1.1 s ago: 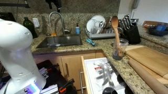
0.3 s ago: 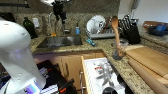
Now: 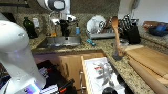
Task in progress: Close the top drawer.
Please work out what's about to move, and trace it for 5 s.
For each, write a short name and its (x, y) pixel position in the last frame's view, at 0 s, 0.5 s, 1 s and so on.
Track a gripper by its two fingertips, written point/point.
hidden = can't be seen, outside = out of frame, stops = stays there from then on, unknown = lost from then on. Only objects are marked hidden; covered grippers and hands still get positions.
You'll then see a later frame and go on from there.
wooden drawer with cutlery tray: (103, 77) (103, 77) (103, 77) (103, 77) (103, 77) (106, 77) (111, 77) (119, 76) (122, 76) (122, 76) (124, 75)
gripper: (67, 39)/(63, 35) (65, 47)/(64, 43) (74, 55)/(74, 52) (74, 62)/(75, 59) (74, 65)/(75, 61) (77, 73)/(79, 69) (88, 72)/(90, 68) (104, 66)/(102, 63) (105, 63)/(103, 60) (106, 66)/(102, 63) (106, 71)/(103, 67)

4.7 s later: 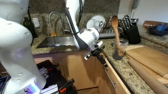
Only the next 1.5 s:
wooden drawer with cutlery tray: (122, 76) (125, 75) (127, 75) (127, 75)
gripper: (106, 66)/(102, 63) (108, 71)/(105, 67) (109, 70)/(107, 66) (106, 67)/(104, 63)

